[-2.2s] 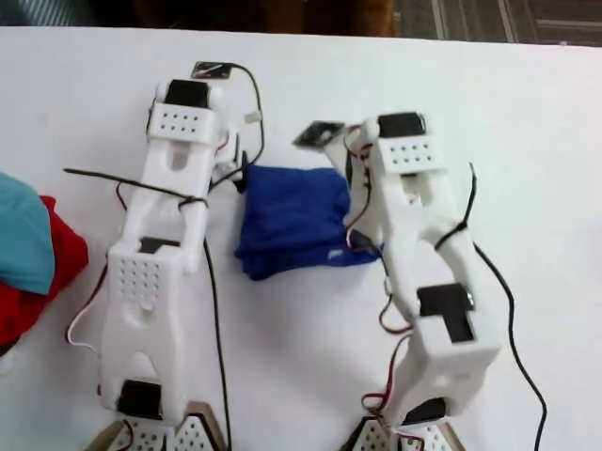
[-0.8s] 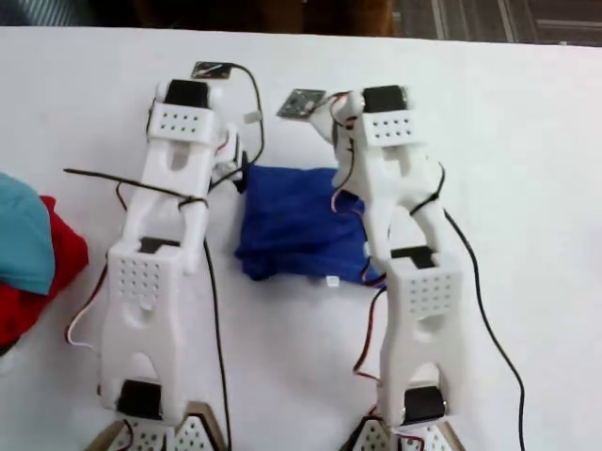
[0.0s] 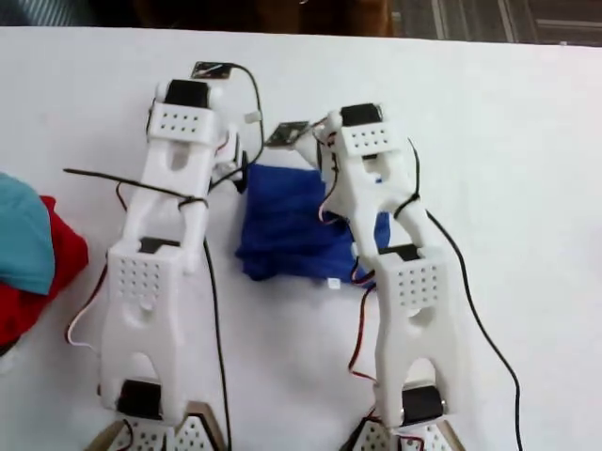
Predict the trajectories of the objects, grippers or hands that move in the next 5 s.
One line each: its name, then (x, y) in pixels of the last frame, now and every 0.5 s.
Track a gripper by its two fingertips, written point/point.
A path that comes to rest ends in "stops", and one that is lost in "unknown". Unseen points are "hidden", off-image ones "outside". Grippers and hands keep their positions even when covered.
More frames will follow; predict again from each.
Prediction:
left gripper: (233, 187)/(242, 191) (219, 187)/(237, 190) (219, 187)/(237, 190) (219, 187)/(237, 190) (206, 188)/(223, 190) (184, 188)/(200, 189) (161, 189)/(178, 189) (153, 191)/(169, 191) (180, 194)/(195, 195) (223, 197)/(236, 199) (238, 197)/(251, 199)
right gripper: (332, 219)/(345, 215) (332, 215)/(345, 211) (347, 238)/(359, 234) (356, 260)/(367, 255) (344, 255)/(355, 250) (319, 235)/(331, 227) (294, 214)/(307, 205) (291, 193)/(305, 182) (313, 196)/(328, 185) (343, 215)/(358, 204) (355, 229)/(370, 217)

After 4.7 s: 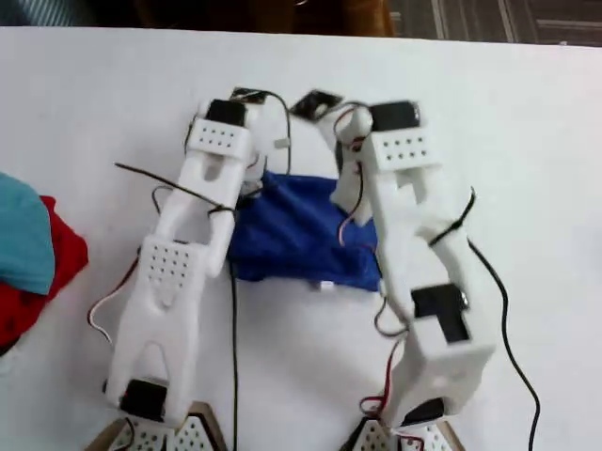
left gripper: (240, 198)/(253, 200) (237, 196)/(250, 197) (234, 193)/(247, 195) (231, 196)/(244, 198) (226, 224)/(239, 228) (222, 252)/(235, 257) (213, 249)/(226, 255) (166, 233)/(180, 236) (120, 221)/(134, 221) (116, 224)/(130, 223) (116, 224)/(130, 223)
right gripper: (355, 223)/(370, 211) (355, 233)/(370, 221) (356, 243)/(371, 231) (357, 245)/(372, 233) (358, 218)/(373, 207) (360, 191)/(374, 180) (367, 176)/(381, 166) (325, 196)/(340, 185) (277, 232)/(292, 219) (254, 283)/(268, 270) (267, 272)/(281, 259)

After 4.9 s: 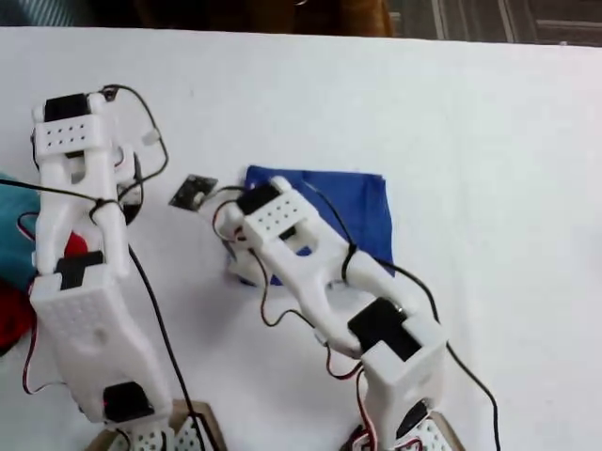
left gripper: (116, 224)/(130, 223) (116, 224)/(130, 223) (117, 232)/(131, 231) (119, 242)/(134, 242) (124, 240)/(140, 241) (134, 271)/(154, 273) (139, 303)/(160, 306) (142, 334)/(162, 339) (144, 348)/(165, 354) (144, 350)/(165, 357) (146, 352)/(166, 359)
right gripper: (253, 283)/(267, 270) (320, 227)/(335, 215) (365, 209)/(380, 198) (404, 200)/(419, 190) (410, 257)/(427, 250) (400, 298)/(417, 290) (374, 324)/(391, 315) (346, 323)/(362, 313) (343, 318)/(358, 310) (343, 330)/(358, 321) (348, 329)/(363, 324)

